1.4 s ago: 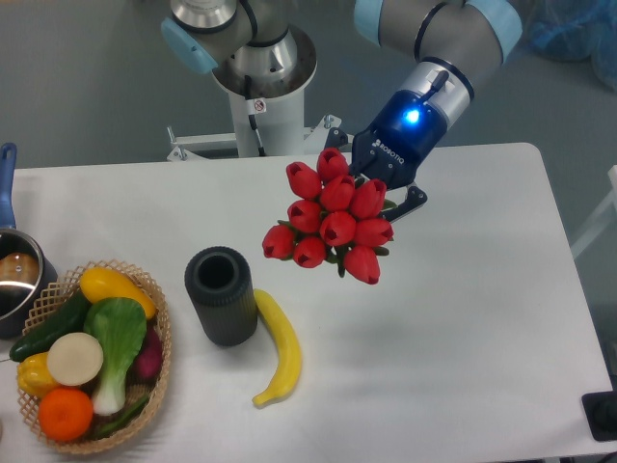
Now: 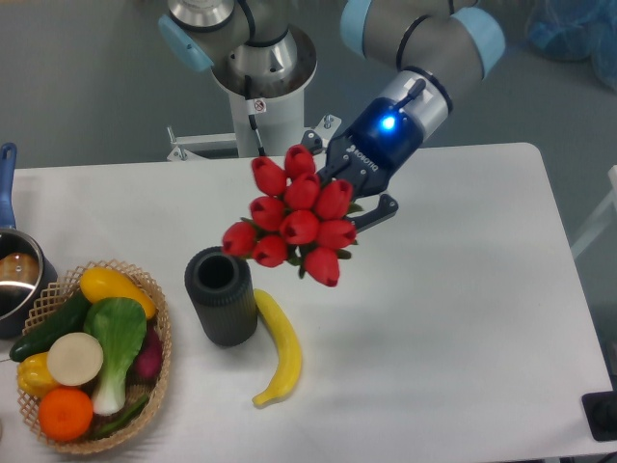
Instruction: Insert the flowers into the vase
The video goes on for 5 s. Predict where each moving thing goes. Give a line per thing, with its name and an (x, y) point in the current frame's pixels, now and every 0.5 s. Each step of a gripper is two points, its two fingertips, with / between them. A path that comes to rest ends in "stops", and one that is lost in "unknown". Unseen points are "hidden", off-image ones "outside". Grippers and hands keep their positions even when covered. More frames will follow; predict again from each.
red tulip bouquet: (295, 219) (260, 203) (226, 187) (206, 180) (198, 182) (191, 184) (198, 193) (205, 202) (212, 211) (212, 217) (211, 219)
gripper: (311, 245)/(284, 221) (273, 238)/(247, 213) (232, 225)/(208, 197) (216, 228)/(195, 200) (201, 236)/(182, 207) (201, 232)/(182, 204) (201, 232)/(183, 204) (207, 240)/(188, 214) (220, 253)/(201, 228) (220, 258)/(201, 233) (218, 257)/(199, 234)

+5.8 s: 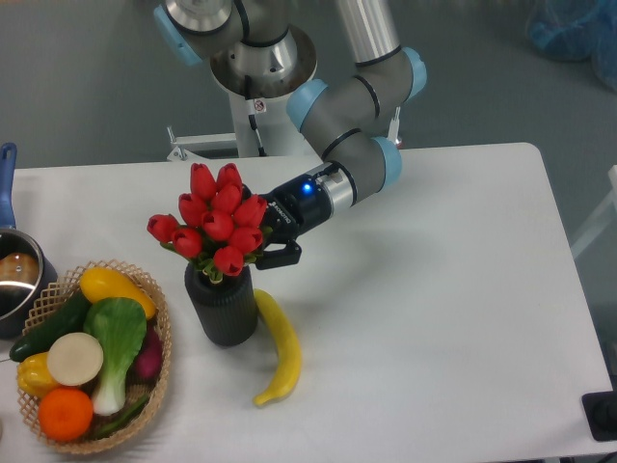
red tulip bouquet: (213, 229) (213, 231) (214, 235) (215, 239) (218, 240) (221, 240) (224, 241) (225, 243) (227, 245) stops
gripper: (222, 267)/(203, 244) (221, 268)/(202, 245) (222, 270)/(203, 247) (224, 276)/(205, 255) (227, 277)/(207, 255) (232, 276)/(212, 254) (234, 278)/(212, 254) (243, 283)/(210, 246) (248, 283)/(210, 241) (262, 278)/(224, 239) (272, 273)/(237, 234)

